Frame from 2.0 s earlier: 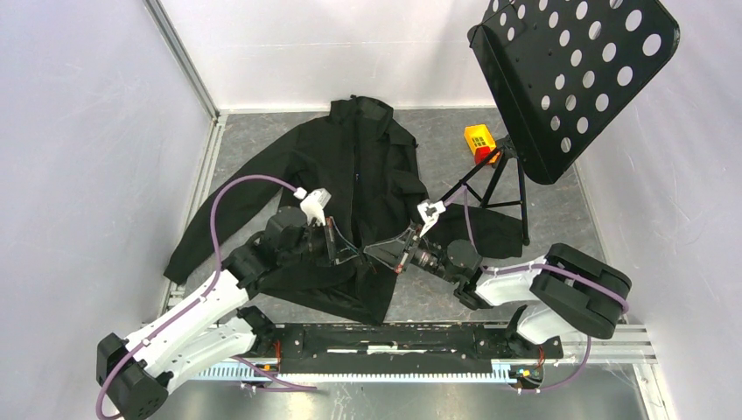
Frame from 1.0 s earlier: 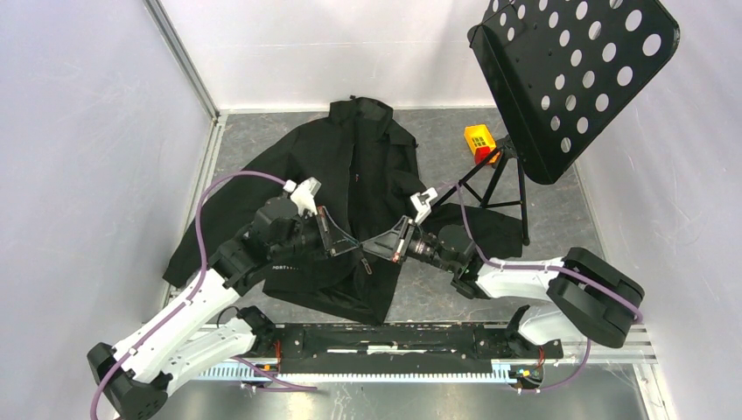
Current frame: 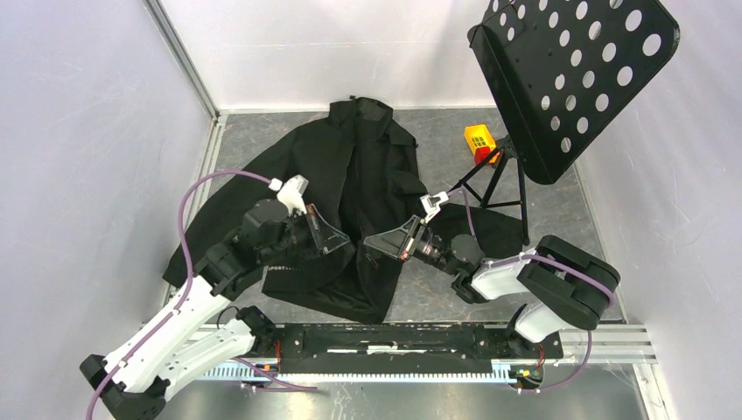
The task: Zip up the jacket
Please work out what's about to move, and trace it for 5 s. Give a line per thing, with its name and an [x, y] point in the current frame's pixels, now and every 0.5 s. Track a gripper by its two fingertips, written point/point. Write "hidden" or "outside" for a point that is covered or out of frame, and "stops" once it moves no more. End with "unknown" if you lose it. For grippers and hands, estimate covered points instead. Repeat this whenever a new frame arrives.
robot's right gripper: [365, 239]/[365, 239] [365, 239]/[365, 239] [365, 238]/[365, 238] [363, 237]/[363, 237] [362, 234]/[362, 234] [361, 230]/[361, 230] stops

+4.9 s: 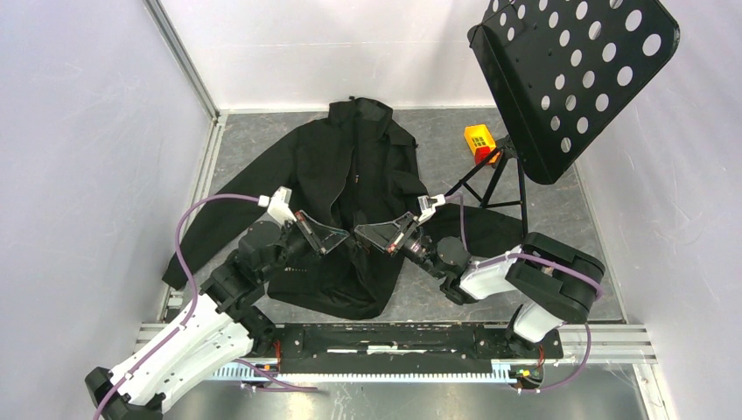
robot's left gripper: [347, 232]/[347, 232] [347, 232]/[347, 232] [348, 228]/[348, 228] [348, 232]/[349, 232] [338, 241]/[353, 233] [342, 244]/[354, 239] [351, 245]/[357, 241] [357, 242]/[357, 242] [356, 244]/[356, 244] [361, 271]/[361, 271] [360, 291]/[360, 291]
robot's right gripper: [357, 226]/[357, 226] [357, 226]/[357, 226] [353, 218]/[353, 218] [355, 219]/[355, 219] [357, 219]/[357, 219] [356, 220]/[356, 220] [356, 220]/[356, 220] [355, 220]/[355, 220] [346, 221]/[346, 221] [354, 239]/[356, 245] [379, 271]/[397, 253]

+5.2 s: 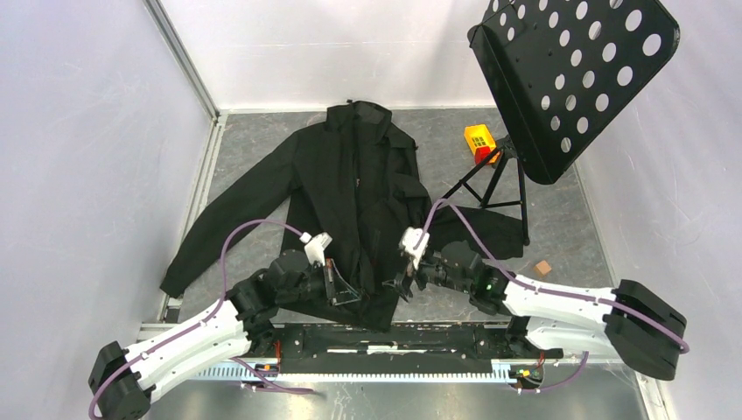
robot's right gripper: [384, 283]/[398, 251] [389, 322]/[381, 296] [373, 322]/[367, 311] [369, 322]/[363, 309] [366, 319]/[361, 306] [365, 317]/[361, 303] [367, 314]/[364, 301] [366, 311]/[365, 301] [365, 306]/[364, 302] stops

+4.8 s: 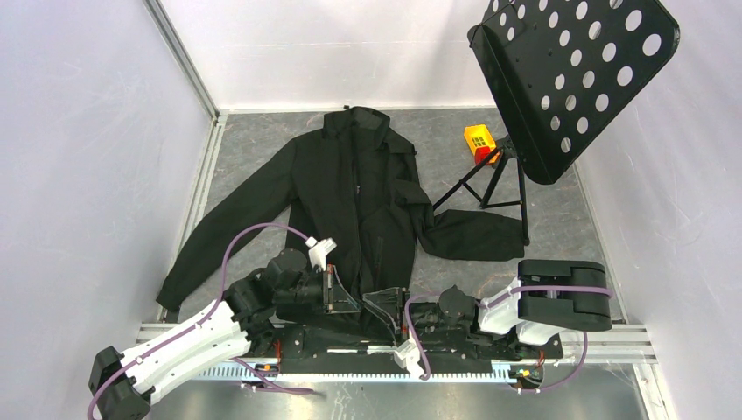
robot's left gripper: [359, 308]/[359, 308] [359, 308]/[359, 308] [357, 307]/[357, 307] [358, 295]/[358, 295] [341, 310]/[356, 308] [338, 301]/[358, 298] [346, 297]/[346, 297] [343, 306]/[343, 306] [335, 314]/[335, 314] [330, 328]/[330, 328] [331, 332]/[331, 332]
robot's right gripper: [363, 306]/[362, 299] [363, 303]/[363, 302] [356, 291]/[356, 291] [361, 277]/[361, 277] [365, 281]/[365, 281] [359, 286]/[359, 286] [350, 286]/[350, 286] [350, 278]/[350, 278] [358, 244]/[358, 244] [368, 158]/[368, 158] [365, 120]/[365, 120]

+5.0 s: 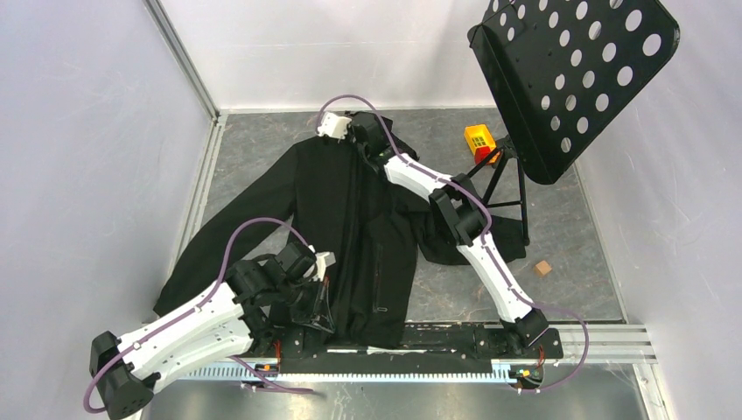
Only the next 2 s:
black jacket: [340, 229] [341, 223] [343, 215] stops
robot's left gripper: [332, 331]/[332, 331] [341, 318]/[341, 318] [315, 303]/[344, 299] [296, 258]/[323, 257] [271, 208]/[294, 217]
robot's right gripper: [364, 120]/[364, 120] [362, 115]/[362, 115] [375, 111]/[395, 87] [395, 194]/[423, 163] [482, 213]/[514, 176]

